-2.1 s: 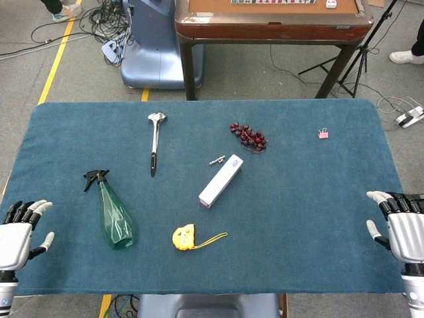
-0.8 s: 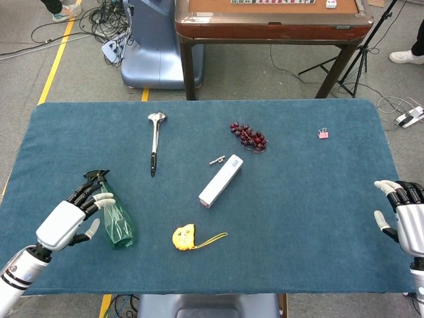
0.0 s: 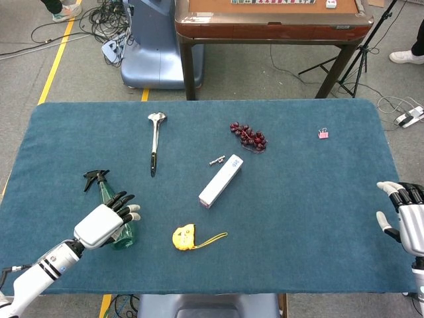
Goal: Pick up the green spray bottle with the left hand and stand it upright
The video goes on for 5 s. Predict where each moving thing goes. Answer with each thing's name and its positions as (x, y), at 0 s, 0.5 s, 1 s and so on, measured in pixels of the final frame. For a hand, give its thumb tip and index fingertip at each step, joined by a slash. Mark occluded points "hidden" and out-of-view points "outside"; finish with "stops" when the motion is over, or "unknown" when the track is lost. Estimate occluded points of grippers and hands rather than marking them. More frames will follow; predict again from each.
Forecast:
green spray bottle: (113, 213) (108, 209) (101, 200) (91, 192) (87, 189) (85, 189) (84, 189) (83, 189) (83, 189) (85, 191) (88, 194)
left hand: (123, 227)/(139, 217) (103, 190)/(124, 229) (92, 195)/(107, 223) (74, 195)/(94, 213) (88, 185)/(99, 202) (110, 186)/(115, 171) (124, 172)/(111, 157) (118, 171)/(99, 155) (114, 173)/(95, 158) (124, 179)/(106, 165) (129, 186)/(112, 170)

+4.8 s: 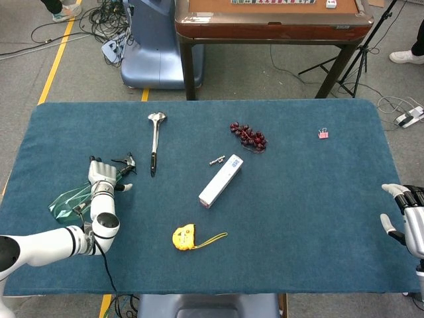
green spray bottle: (87, 194) (89, 193) (89, 193) (89, 190) (89, 185) (106, 175) (117, 172) (131, 170) (131, 159) (132, 152) (129, 150)
left hand: (131, 185)/(115, 170) (125, 186)/(109, 170) (119, 191)/(109, 170) (117, 183)/(113, 164) (115, 178)/(112, 158) (123, 169)/(113, 148) (121, 161)/(112, 141) (121, 157)/(111, 137) (126, 159)/(118, 137) (127, 158)/(125, 138) (123, 152)/(123, 133)

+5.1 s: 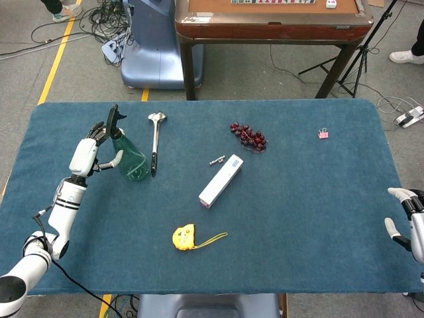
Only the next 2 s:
left hand: (122, 151)/(123, 132) (116, 149)/(118, 131) (109, 152)/(106, 129) (88, 164)/(90, 141) (65, 190)/(67, 168)
right hand: (387, 219)/(388, 190) (388, 220)/(390, 190) (388, 219)/(389, 190) (384, 219)/(384, 190) (368, 220)/(366, 193)

